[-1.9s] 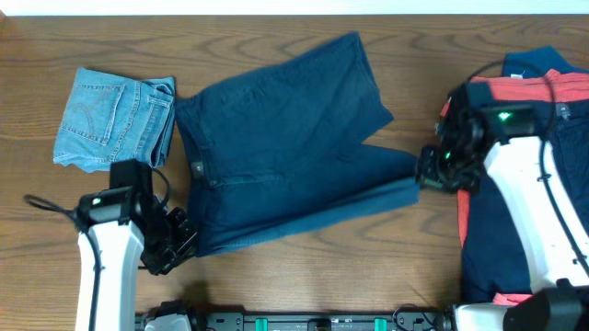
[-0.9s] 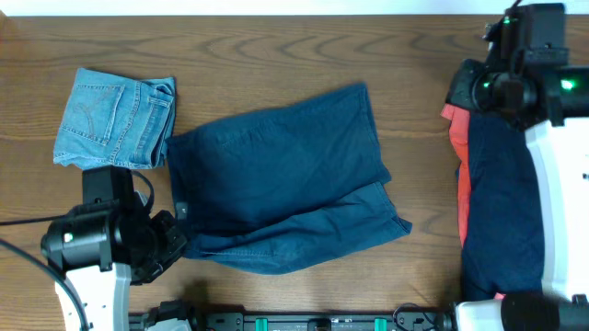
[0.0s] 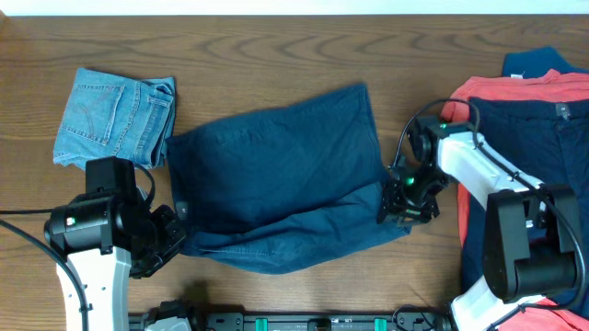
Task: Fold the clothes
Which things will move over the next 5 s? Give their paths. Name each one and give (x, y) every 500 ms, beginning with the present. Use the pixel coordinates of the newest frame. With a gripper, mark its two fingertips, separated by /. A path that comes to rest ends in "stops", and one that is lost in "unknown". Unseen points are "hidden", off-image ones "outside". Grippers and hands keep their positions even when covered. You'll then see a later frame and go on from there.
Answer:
dark blue shorts: (283, 183) (283, 183) (291, 173) (299, 155) (294, 152) (289, 150) (287, 151) (286, 151) (290, 159) (294, 167) (294, 167)
robot's left gripper: (180, 237)/(181, 236) (180, 237)/(181, 236) (180, 237)/(181, 236) (182, 210)/(183, 209) (172, 187)/(173, 186) (169, 164)/(173, 161) (156, 195)/(185, 177) (180, 207)/(200, 195) (190, 205)/(191, 204) (175, 190)/(188, 184) (225, 158)/(225, 158)
robot's right gripper: (378, 222)/(396, 227) (382, 214)/(382, 214) (410, 158)/(410, 158) (408, 97)/(408, 97) (384, 79)/(384, 79) (369, 74)/(371, 74) (393, 110)/(414, 116) (379, 132)/(397, 132) (394, 164)/(394, 164) (401, 129)/(408, 130) (323, 132)/(323, 132)

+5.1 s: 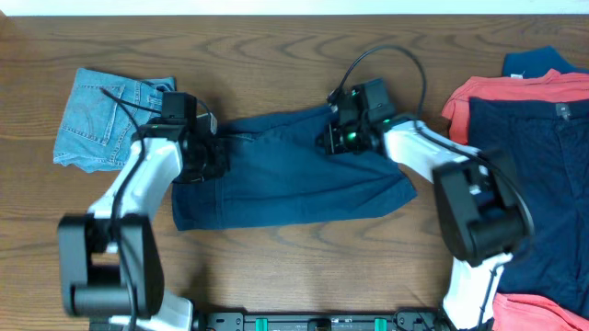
dark blue shorts: (294, 167) (294, 167) (294, 167) (301, 165) (316, 161) (328, 159) (330, 159) (340, 160) (297, 178) (258, 174) (272, 171)
robot's left gripper: (225, 163)/(226, 163) (223, 171)/(228, 170) (231, 149)/(236, 148) (229, 149)/(233, 148) (220, 144)/(231, 142) (200, 161)/(231, 154) (209, 180)/(238, 171) (245, 175)/(250, 172) (216, 195)/(217, 194) (189, 157)/(191, 156) (212, 148)/(214, 148)
robot's right gripper: (316, 141)/(316, 141) (375, 109)/(375, 109) (369, 123)/(370, 123) (346, 169)/(346, 169) (403, 158)/(403, 158) (383, 151)/(383, 151) (370, 174)/(370, 174) (373, 174)/(373, 174) (385, 171)/(385, 171) (378, 156)/(378, 156) (356, 170)/(356, 170)

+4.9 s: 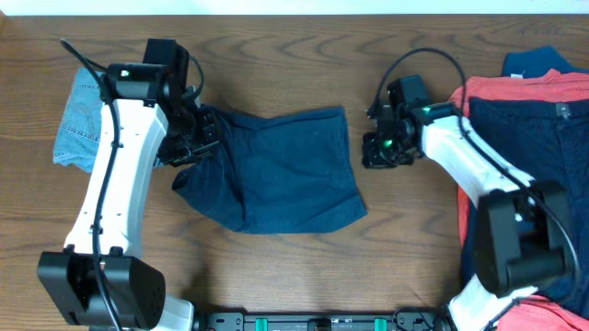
dark blue shorts: (272, 171) (272, 171) (288, 163) (301, 164) (301, 163) (301, 163) (301, 163) (309, 170) (318, 177) stops
robot's left gripper: (212, 148)/(213, 148) (212, 148)/(214, 147) (255, 129)/(257, 129) (309, 130)/(315, 129) (316, 149)/(332, 146) (281, 154)/(290, 153) (260, 157)/(271, 157) (266, 159)/(283, 159) (271, 171)/(287, 170) (272, 173)/(291, 171) (268, 158)/(287, 155)
robot's right gripper: (362, 162)/(362, 162) (350, 184)/(350, 184) (351, 184)/(351, 184) (351, 184)/(351, 184) (353, 184)/(353, 184) (359, 174)/(370, 174) (331, 176)/(339, 174) (356, 206)/(356, 206) (364, 180)/(369, 180) (348, 207)/(348, 207) (357, 214)/(357, 214)

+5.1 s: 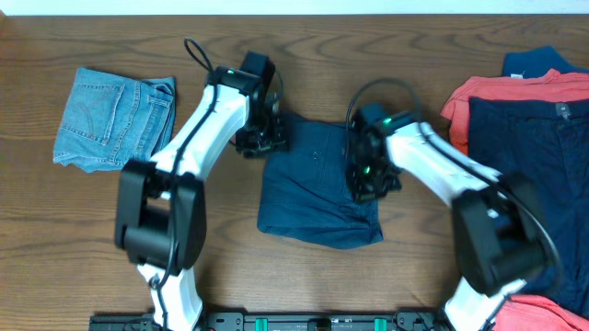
robot's left gripper: (273, 148)/(292, 145) (290, 122)/(299, 123) (269, 124)/(286, 124) (265, 150)/(279, 150) (262, 231)/(272, 231) (248, 237)/(252, 236) (267, 178)/(270, 177) (267, 228)/(270, 227) (250, 213)/(252, 212) (278, 195)/(278, 194) (273, 193)/(274, 193)
robot's right gripper: (358, 197)/(358, 197) (358, 129)/(358, 129) (363, 145)/(364, 145) (376, 160)/(376, 160) (359, 217)/(359, 217) (367, 240)/(367, 240) (358, 206)/(358, 206) (357, 234)/(357, 234) (360, 237)/(360, 237) (365, 164)/(365, 164) (374, 158)/(374, 158)

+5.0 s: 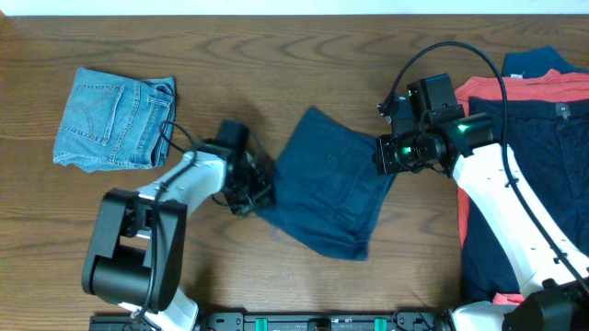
dark blue shorts: (327, 182) (322, 179) (317, 177) (312, 174) (318, 174) (321, 175) (321, 176) (323, 175) (329, 169) stops
robot's left gripper: (273, 193)/(274, 193) (243, 140)/(249, 137) (223, 164)/(251, 152) (238, 198)/(267, 175) (269, 191)/(288, 171) (275, 191)/(284, 182) (272, 202)/(289, 182) (287, 199)/(309, 178) (294, 184)/(301, 178) (291, 183)/(311, 168) (278, 173)/(298, 155)
robot's right gripper: (374, 158)/(374, 158) (367, 136)/(367, 136) (364, 165)/(364, 165) (365, 165)/(365, 165) (366, 165)/(366, 165) (367, 161)/(367, 161) (351, 181)/(351, 181) (352, 189)/(352, 189) stops

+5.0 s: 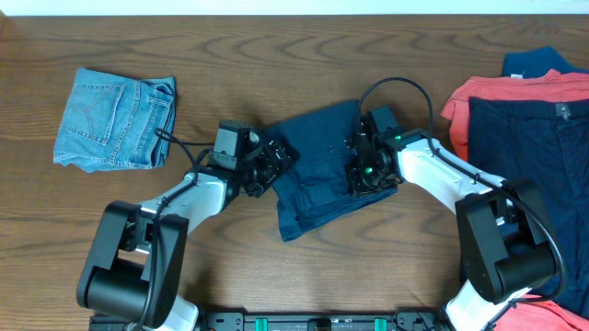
dark blue shorts: (329, 168) (332, 165) (334, 163) (333, 164) (306, 159) (189, 89) (121, 92) (124, 110) (123, 115) stops
robot's left gripper: (278, 173)/(298, 155) (288, 165)/(302, 155) (296, 160)/(311, 152) (303, 159)/(309, 157) (287, 168)/(289, 167) (181, 71)/(182, 70) (102, 73)/(102, 72) (92, 119)/(96, 110) (80, 164)/(94, 135) (69, 131)/(70, 131) (111, 147)/(113, 144)
robot's right gripper: (350, 189)/(350, 189) (351, 190)/(351, 190) (351, 190)/(351, 190) (352, 191)/(352, 191) (367, 181)/(367, 181) (376, 132)/(376, 132) stops

